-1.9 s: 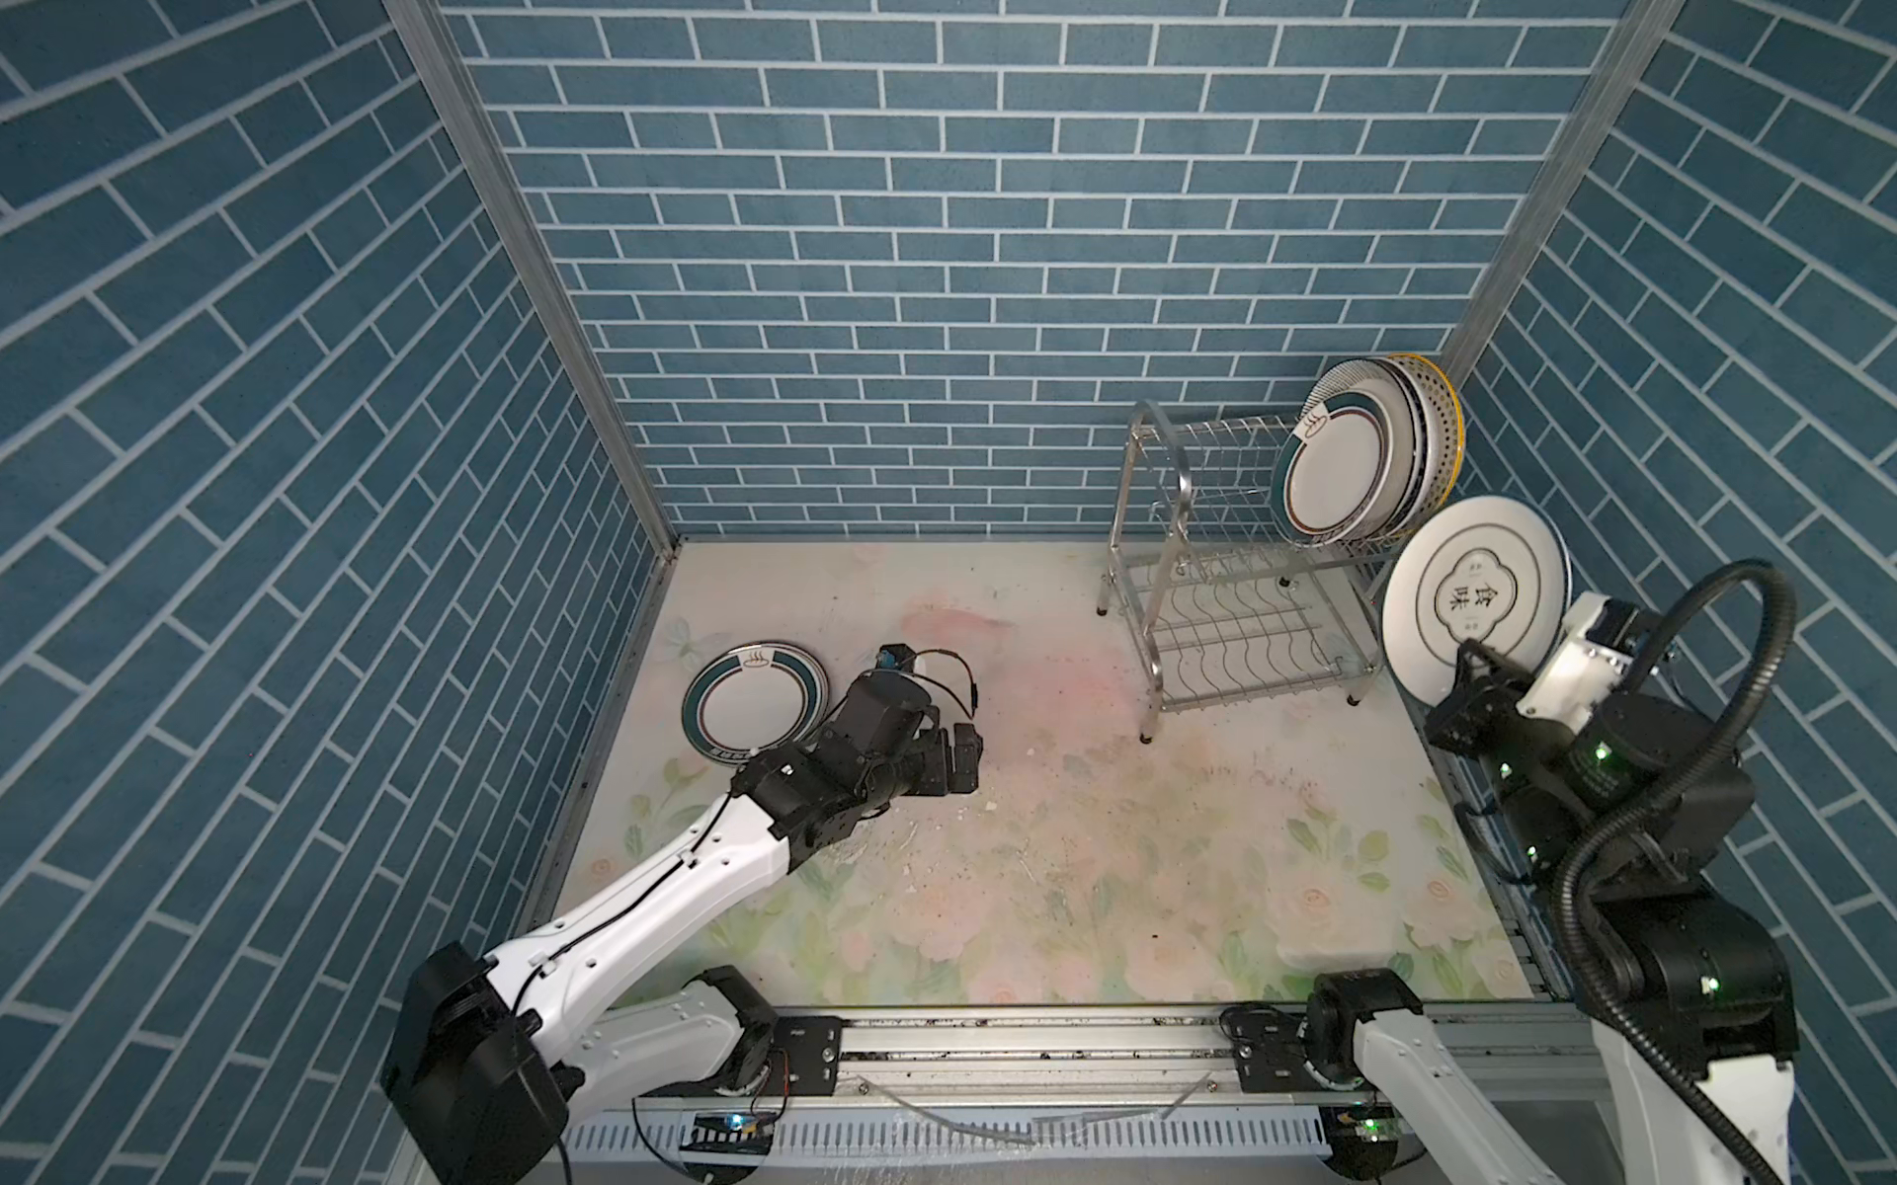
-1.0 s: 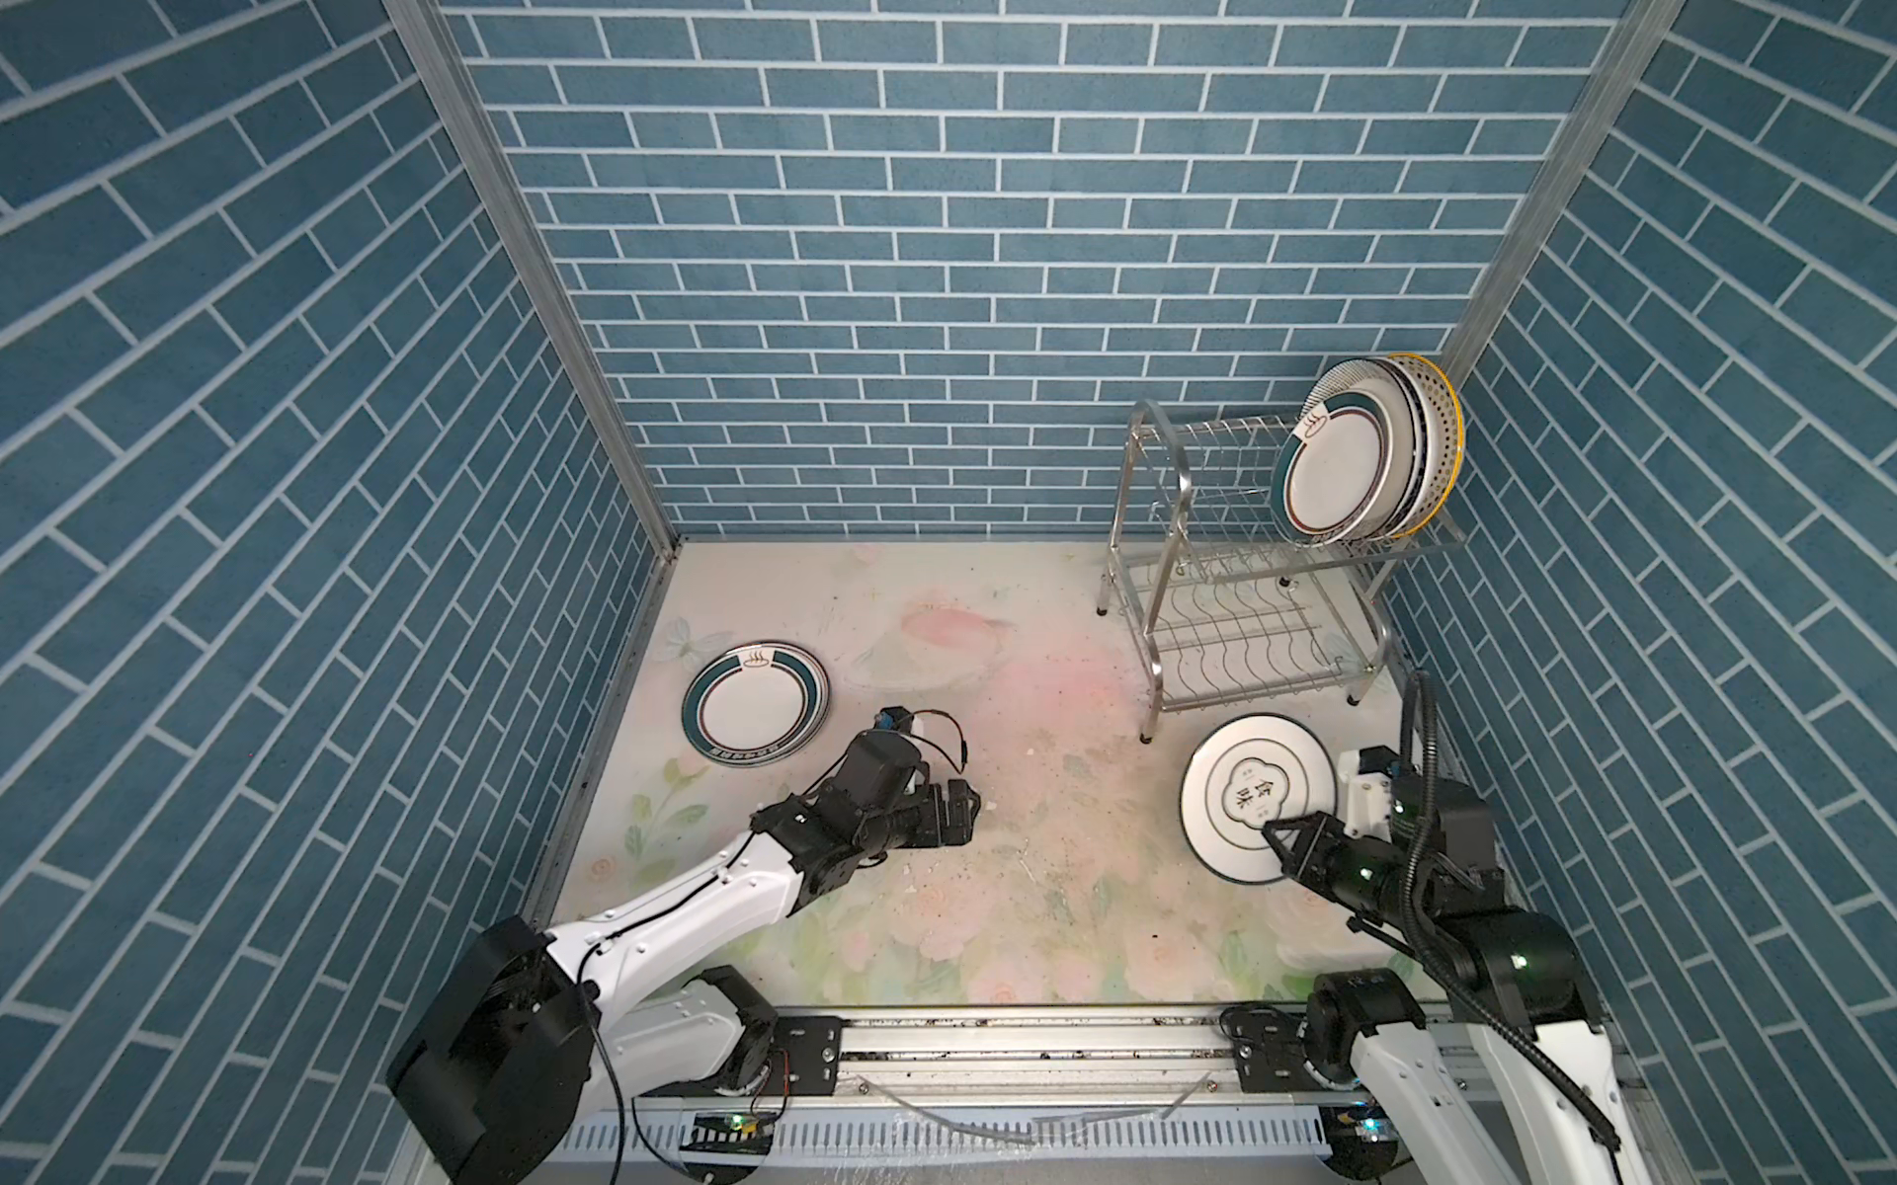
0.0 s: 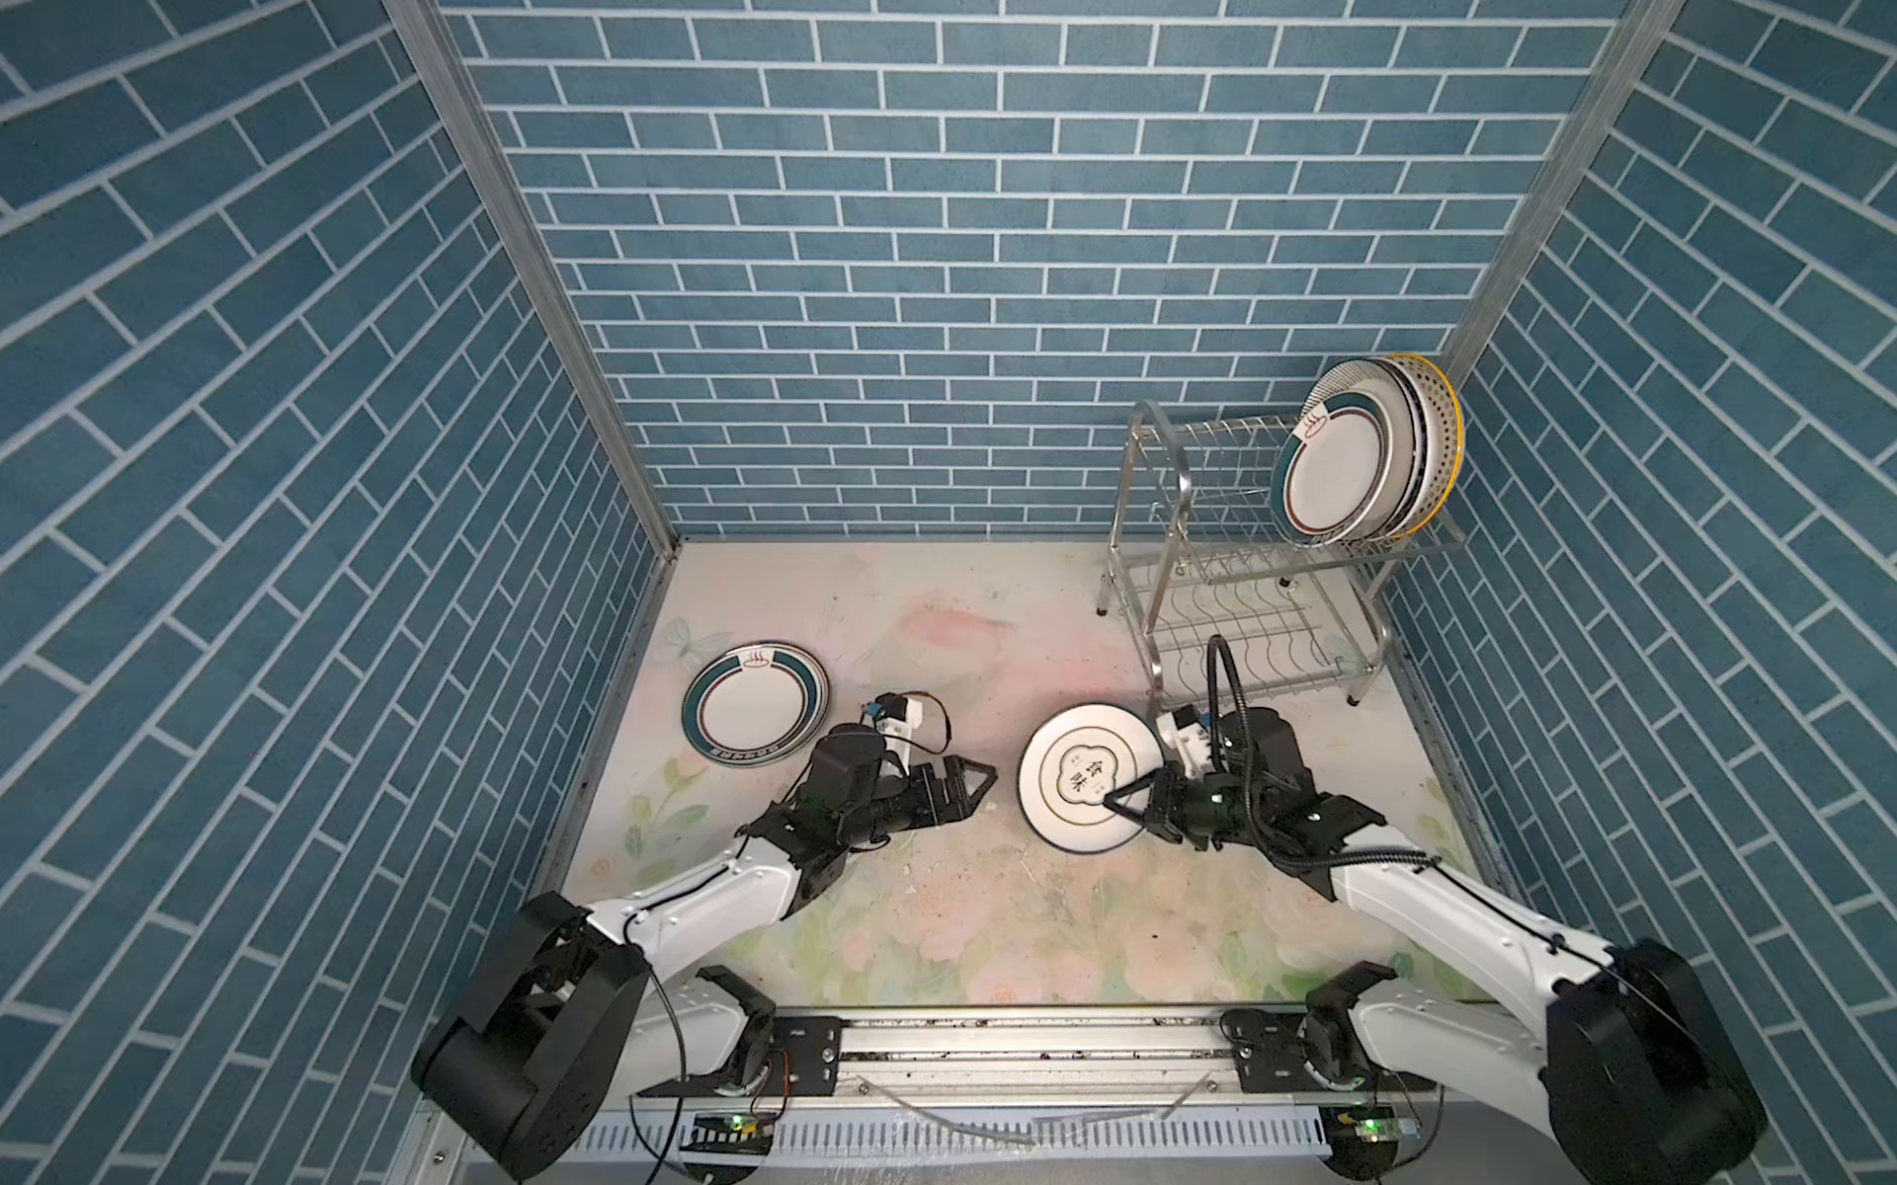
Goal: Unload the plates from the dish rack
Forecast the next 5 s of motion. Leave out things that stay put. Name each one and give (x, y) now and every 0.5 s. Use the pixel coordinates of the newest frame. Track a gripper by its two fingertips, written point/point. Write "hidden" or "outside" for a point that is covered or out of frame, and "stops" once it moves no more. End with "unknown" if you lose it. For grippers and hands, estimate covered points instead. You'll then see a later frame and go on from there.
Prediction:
white plate with black emblem: (1091, 776) (1011, 735) (984, 732) (975, 717) (961, 708) (902, 699) (818, 685) (782, 688) (745, 690) stops
left gripper: (999, 770)/(990, 785) (984, 755)/(978, 770) (960, 744)/(957, 758) (944, 731)/(941, 740) (925, 723)/(922, 729) (869, 718)/(866, 724) (790, 711)/(788, 717) (757, 713)/(756, 719) (724, 714)/(724, 720) stops
right gripper: (1103, 797)/(1109, 806) (1026, 755)/(1031, 764) (999, 752)/(1005, 761) (988, 740)/(994, 748) (975, 731)/(982, 742) (983, 736)/(991, 750) (1016, 752)/(1022, 764) (1038, 766)/(1044, 778) (1060, 779)/(1066, 791) stops

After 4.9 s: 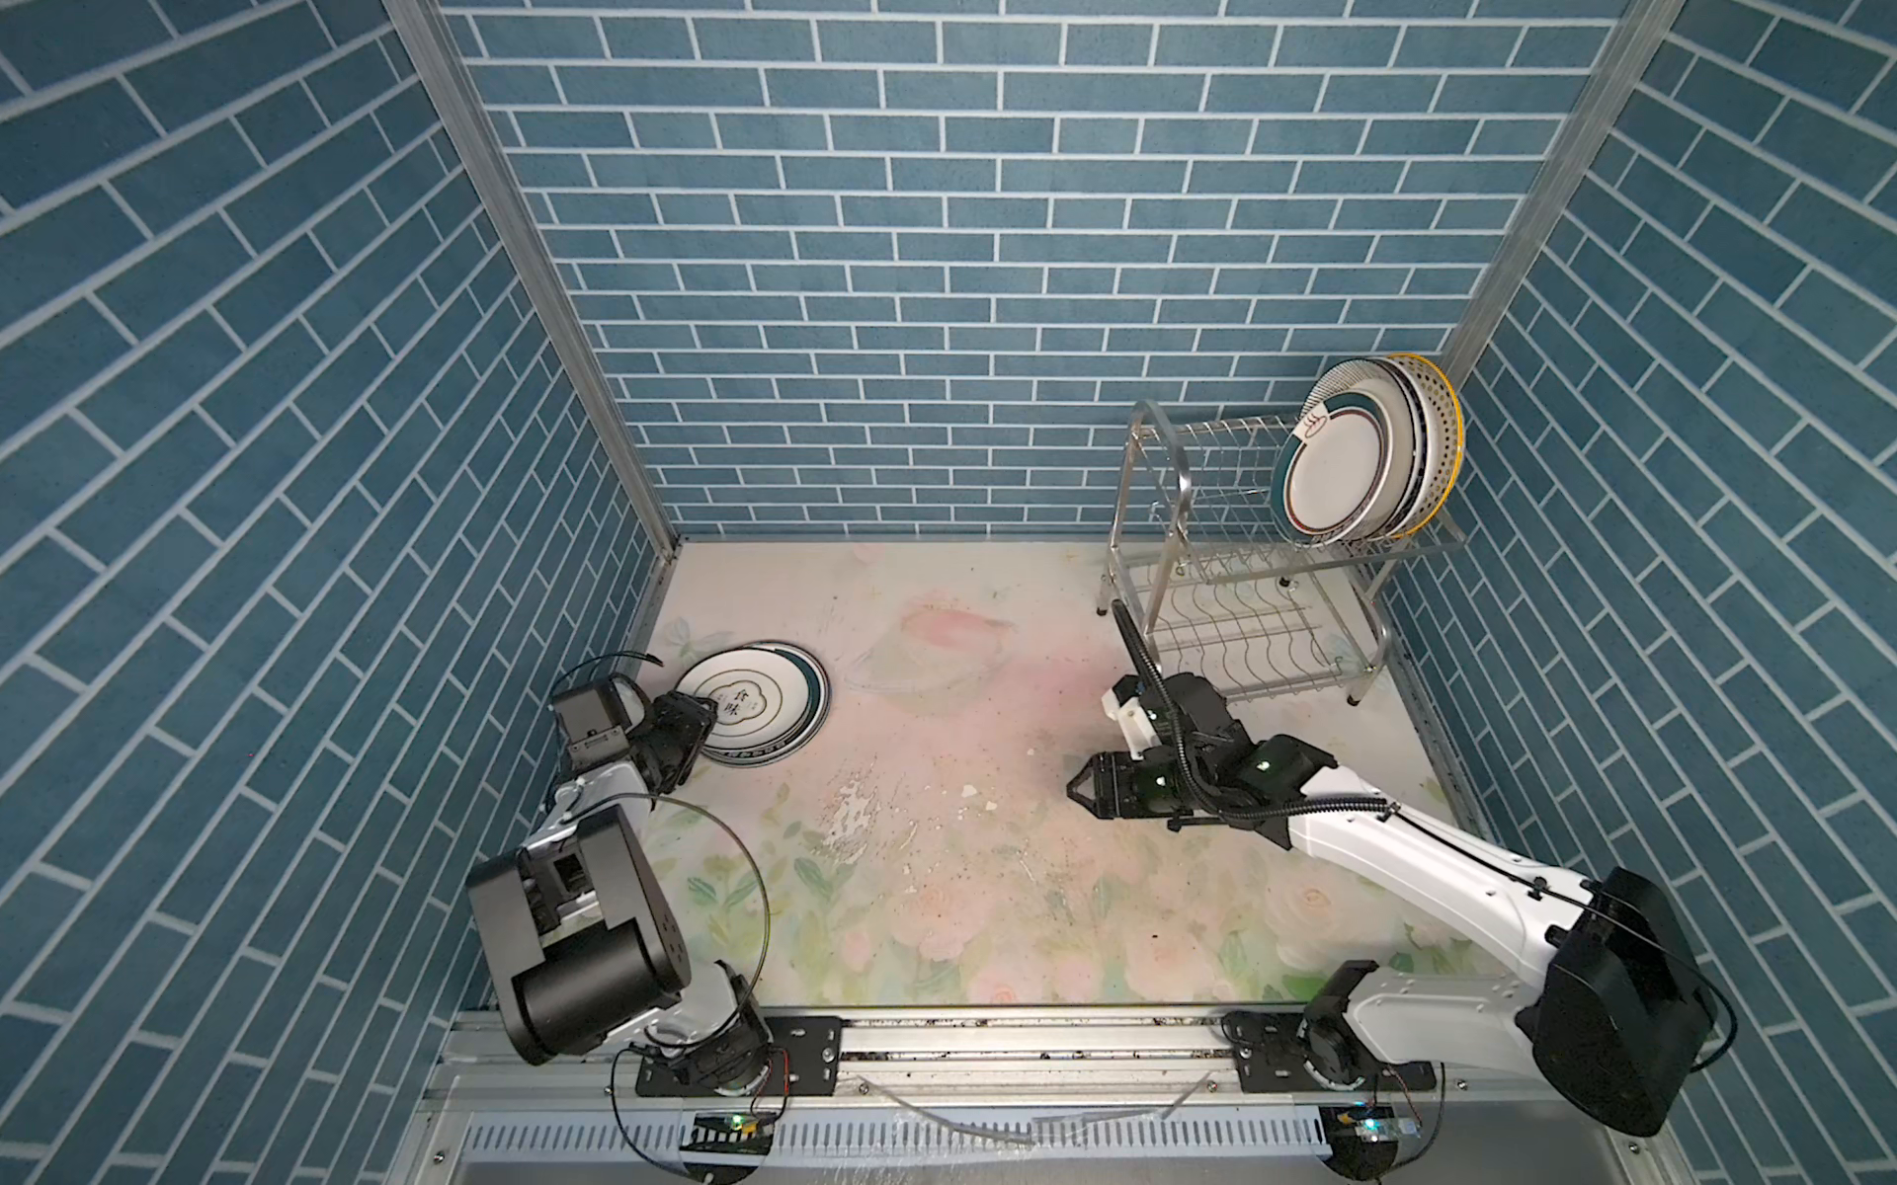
left gripper: (717, 699)/(720, 714) (732, 699)/(741, 714) (727, 697)/(736, 715) (747, 683)/(753, 702) (829, 668)/(831, 688) (912, 683)/(911, 704) (947, 716)/(945, 737) stops
right gripper: (1067, 785)/(1073, 797) (1067, 785)/(1073, 797) (1077, 782)/(1081, 795) (1156, 722)/(1164, 751) (1294, 602)/(1299, 655) (1343, 532)/(1333, 587) (1316, 498)/(1302, 550) (1314, 480)/(1294, 530) stops

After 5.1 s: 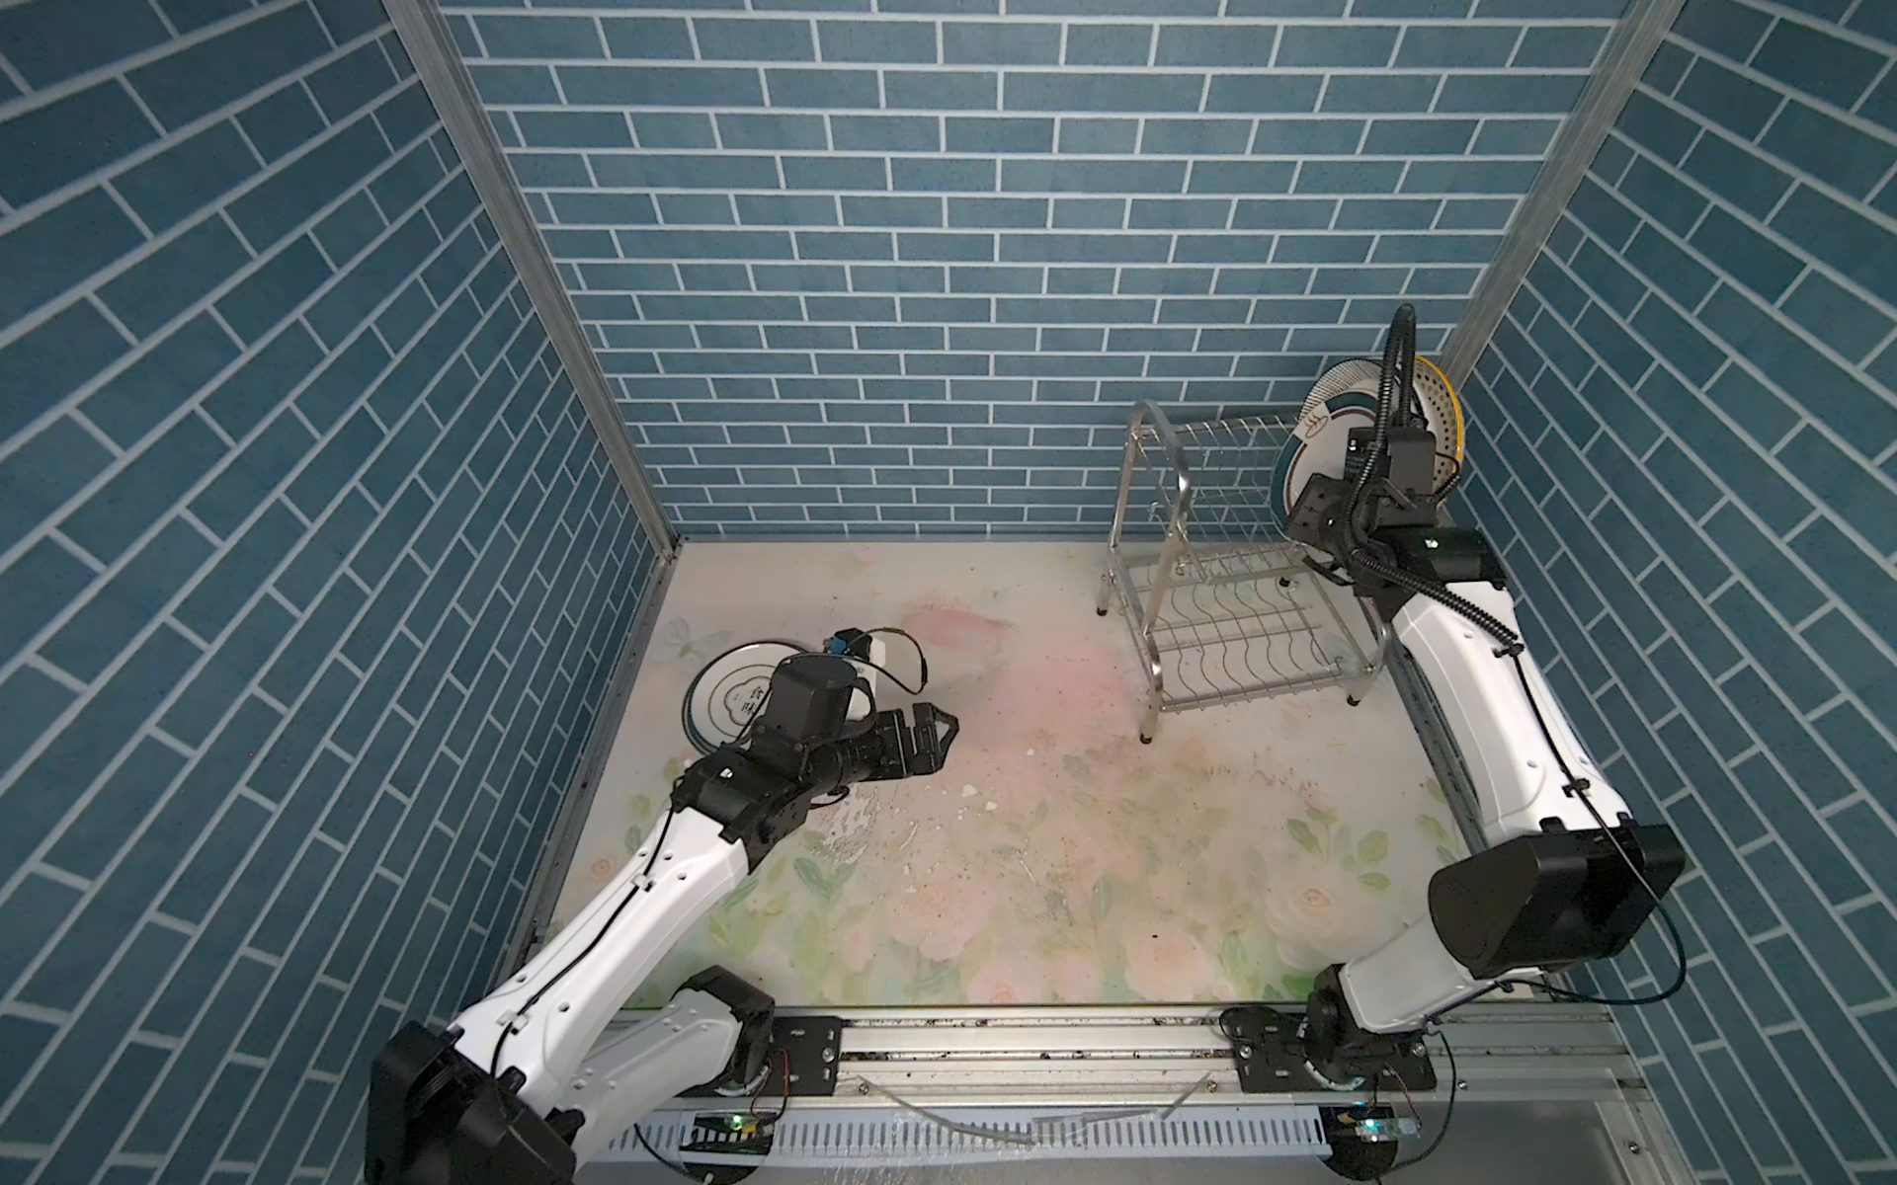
plate with green and red rim: (1331, 468) (1327, 464) (1331, 460) (1340, 451) (1348, 435) (1389, 455) (1359, 630) (1256, 761) (1154, 774) (1070, 739) (1022, 709)
left gripper: (957, 720)/(954, 741) (959, 720)/(956, 741) (960, 722)/(957, 743) (962, 725)/(957, 744) (960, 728)/(956, 745) (956, 734)/(953, 752) (958, 763)/(953, 780) (969, 781)/(963, 797) (984, 775)/(978, 790) (997, 761)/(989, 776) (981, 735)/(974, 751)
right gripper: (1310, 477)/(1289, 518) (1314, 479)/(1297, 511) (1316, 480)/(1305, 499) (1328, 478)/(1319, 491) (1346, 473)/(1337, 485) (1388, 510)/(1383, 524) (1363, 684)/(1362, 697) (1267, 803)/(1269, 814) (1171, 807)/(1176, 816) (1088, 769)/(1094, 778) (1041, 739)/(1047, 748)

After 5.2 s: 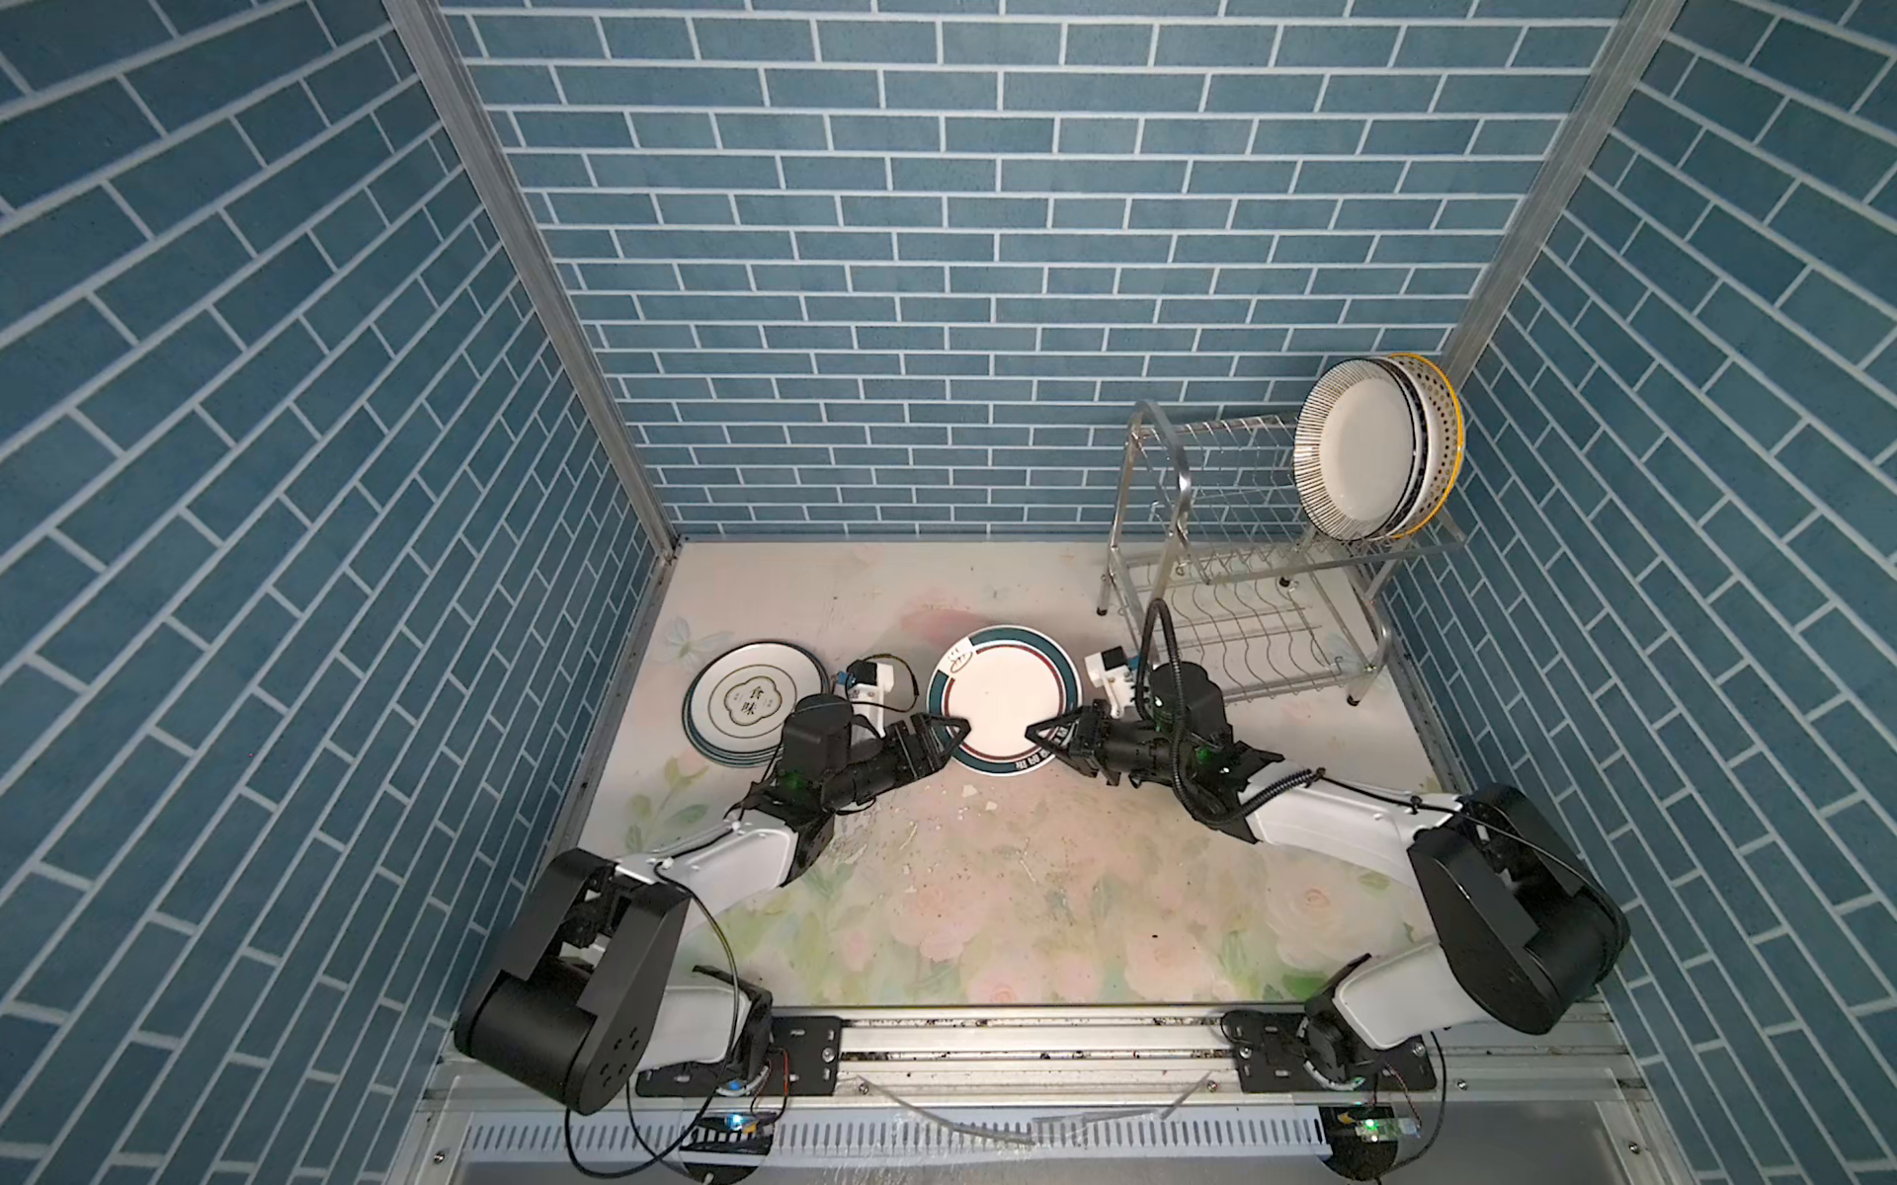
plate with green and red rim: (1005, 699) (984, 690) (978, 684) (883, 664) (771, 664) (753, 684) stops
left gripper: (972, 723)/(966, 741) (963, 708)/(957, 720) (952, 696)/(948, 702) (857, 684)/(854, 690) (753, 687)/(750, 693) (735, 705)/(732, 711) (733, 699)/(732, 709) (733, 695)/(735, 707) (736, 693)/(739, 706) (738, 691)/(743, 705) (755, 699)/(761, 715)
right gripper: (1026, 729)/(1031, 738) (1005, 720)/(1011, 729) (993, 711)/(999, 720) (996, 696)/(1002, 711) (1031, 738)/(1037, 752) (1040, 741)/(1046, 752) (1042, 741)/(1048, 755) (1044, 741)/(1050, 756) (1045, 742)/(1051, 757) (1046, 743)/(1052, 758) (1060, 747)/(1067, 760)

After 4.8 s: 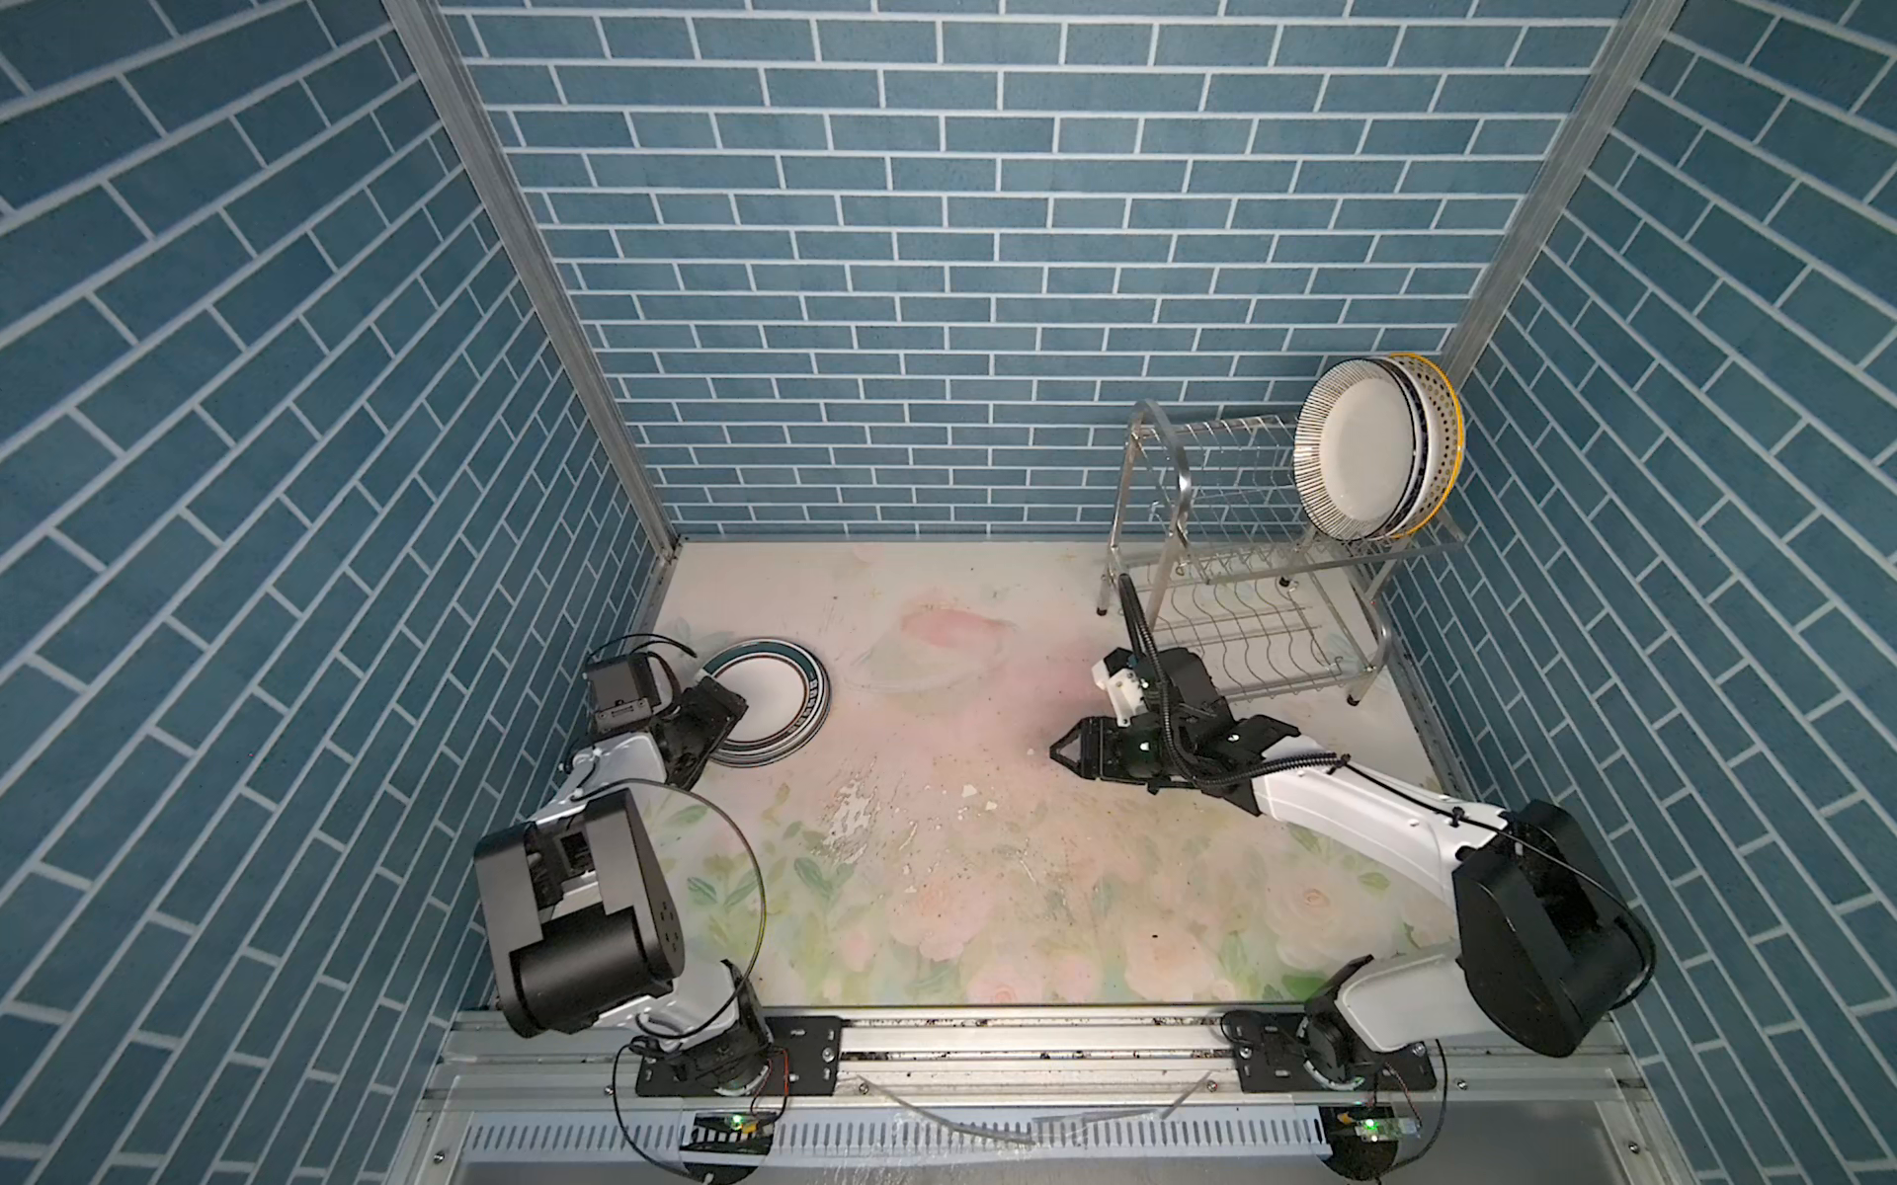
left gripper: (741, 693)/(747, 708) (784, 712)/(788, 730) (834, 727)/(837, 748) (942, 739)/(938, 762) (1031, 735)/(1025, 759) (1059, 709)/(1051, 735) stops
right gripper: (1049, 747)/(1055, 758) (1082, 747)/(1089, 762) (1129, 726)/(1135, 749) (1256, 604)/(1258, 649) (1322, 507)/(1301, 566) (1315, 470)/(1300, 526) (1313, 456)/(1296, 512) (1316, 455)/(1300, 511) (1319, 453)/(1304, 510) (1335, 442)/(1318, 499) (1347, 441)/(1327, 498)

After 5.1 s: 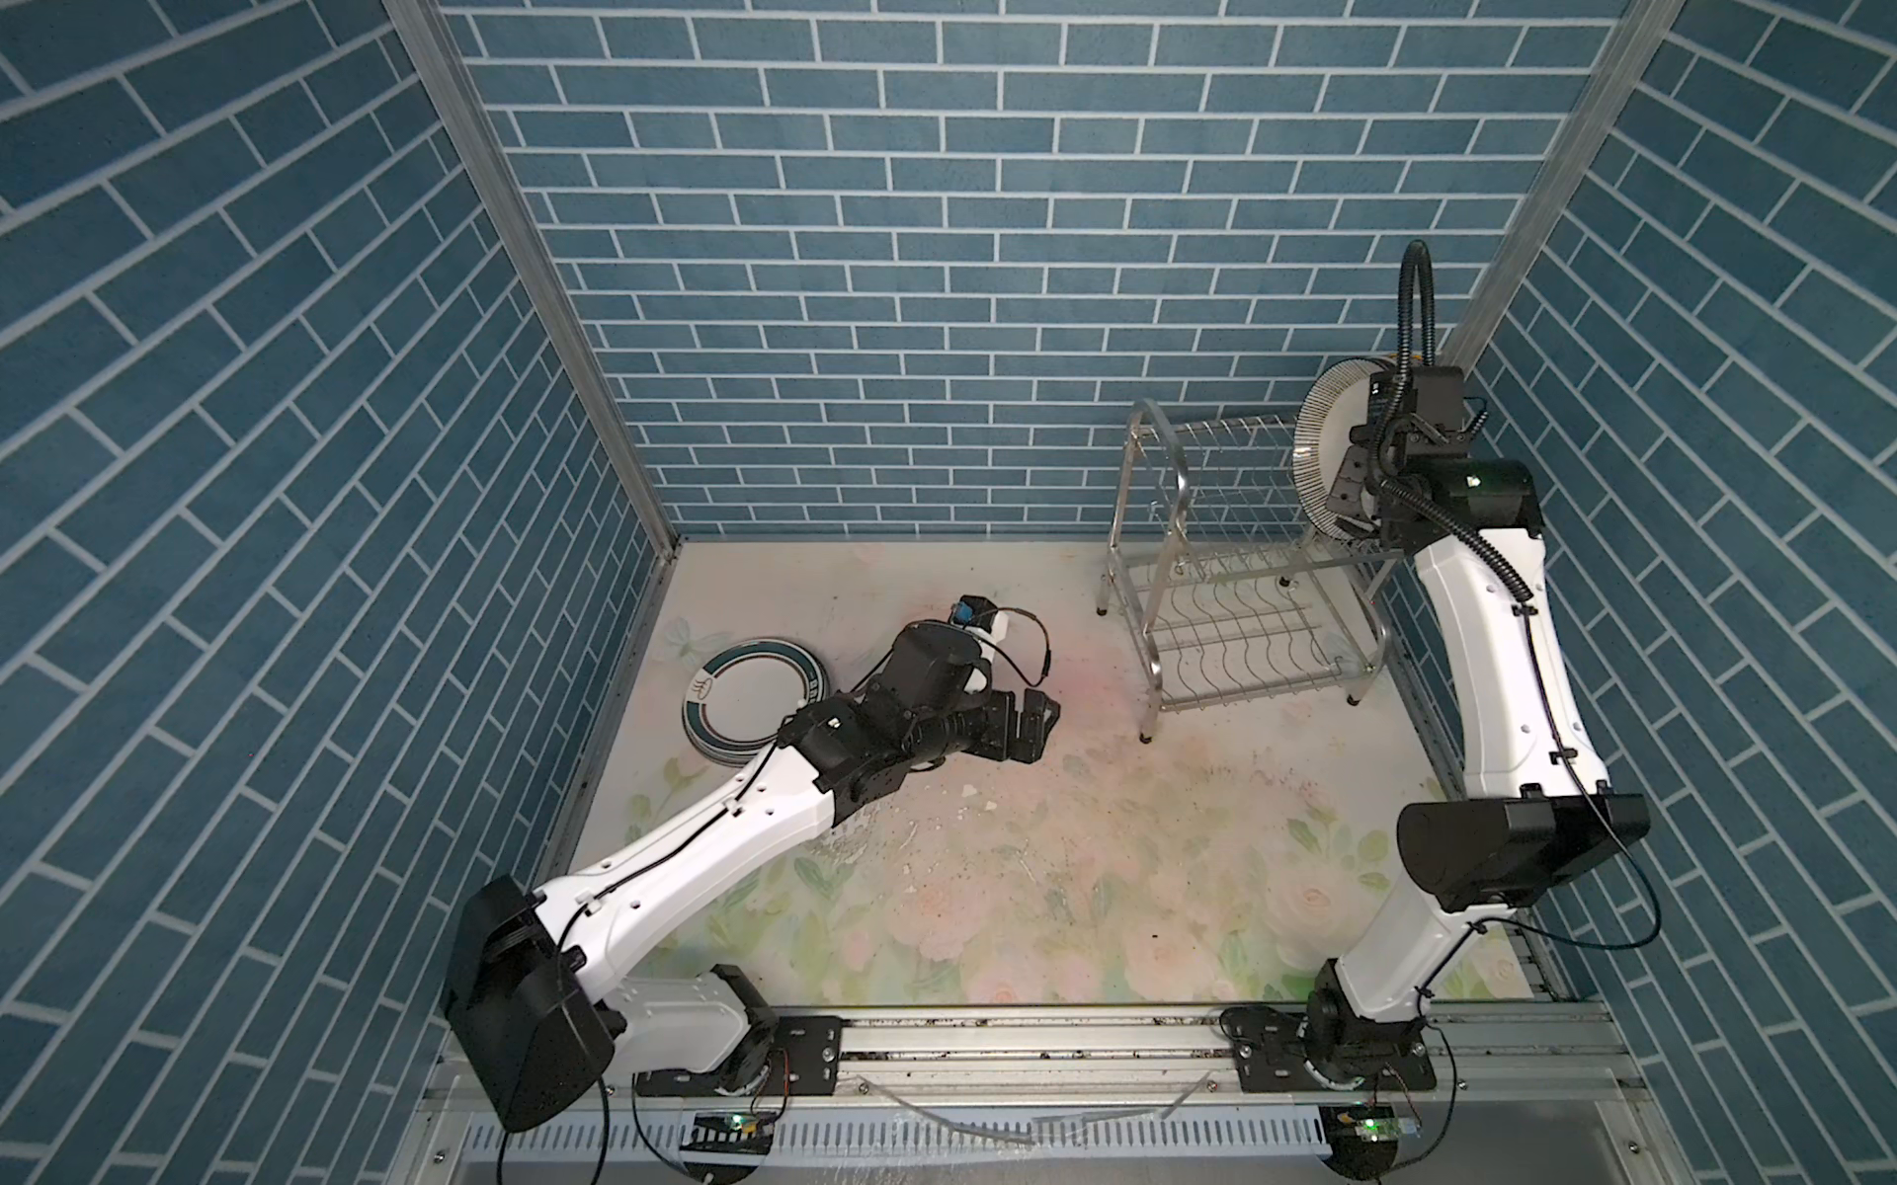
white plate with striped rim: (1357, 450) (1357, 450) (1357, 450) (1354, 450) (1350, 450) (1352, 447) (1356, 443) (1357, 429) (1357, 419) (1425, 429) (1441, 595)
left gripper: (1061, 705)/(1052, 732) (1064, 711)/(1052, 735) (1064, 714)/(1055, 738) (1064, 714)/(1055, 738) (1064, 714)/(1055, 738) (1064, 717)/(1055, 741) (1062, 723)/(1053, 745) (1061, 726)/(1052, 747) (1061, 726)/(1052, 747) (1050, 739)/(1041, 760) (1031, 765)/(1022, 784)
right gripper: (1349, 441)/(1328, 498) (1349, 456)/(1328, 507) (1346, 462)/(1328, 513) (1344, 469)/(1329, 509) (1343, 475)/(1330, 505) (1346, 477)/(1337, 495) (1352, 473)/(1343, 488) (1360, 453)/(1351, 468) (1372, 437)/(1363, 452) (1477, 470)/(1466, 485) (1508, 643)/(1501, 658)

